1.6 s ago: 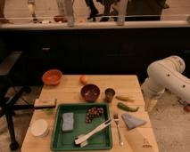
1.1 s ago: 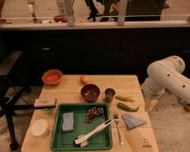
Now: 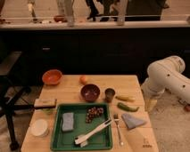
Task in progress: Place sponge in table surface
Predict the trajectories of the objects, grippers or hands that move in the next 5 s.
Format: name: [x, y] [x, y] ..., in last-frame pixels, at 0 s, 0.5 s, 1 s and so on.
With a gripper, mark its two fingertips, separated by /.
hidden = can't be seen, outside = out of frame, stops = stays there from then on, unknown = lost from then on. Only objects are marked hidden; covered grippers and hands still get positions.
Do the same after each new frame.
robot's right gripper: [146, 111]/[140, 89] [143, 110]/[140, 89] [131, 106]/[140, 89] [128, 104]/[140, 89] [121, 101]/[137, 89] [103, 99]/[121, 88] [96, 100]/[115, 91] [86, 102]/[105, 92] [86, 102]/[105, 92] [83, 102]/[102, 93] [69, 104]/[90, 96]

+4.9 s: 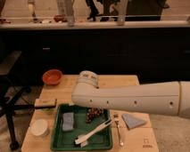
robot's right gripper: [70, 103]/[91, 95] [65, 109]/[86, 102] [59, 117]/[80, 110] [59, 119]/[80, 112] [60, 120]/[80, 113] [59, 122]/[79, 114] [58, 124]/[77, 115] [57, 125]/[76, 116] [58, 124]/[76, 117] [65, 121]/[72, 119] [68, 120]/[69, 119]

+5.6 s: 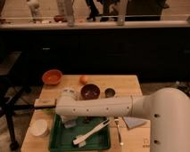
blue sponge: [69, 120] [74, 114] [81, 106] [85, 101] [86, 99] [93, 92] [103, 85] [107, 80] [111, 79] [117, 80] [121, 81]
robot's right gripper: [69, 118]/[70, 118] [73, 113]/[74, 113] [82, 101]/[83, 100] [84, 100]/[85, 99] [84, 98]/[86, 98] [95, 89]/[96, 89] [103, 83]/[104, 83] [108, 78]/[109, 78] [112, 77]/[113, 77] [117, 77]/[118, 78] [121, 79]/[123, 79]

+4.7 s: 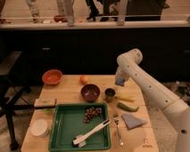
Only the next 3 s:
blue sponge: [120, 81] [121, 81] [122, 81] [123, 80] stops
robot's right gripper: [121, 78]/[122, 79] [122, 79]/[123, 79] [122, 79]/[123, 79] [128, 77]/[129, 77] [125, 78]/[126, 79] [125, 79]/[126, 79] [125, 80]/[127, 81]

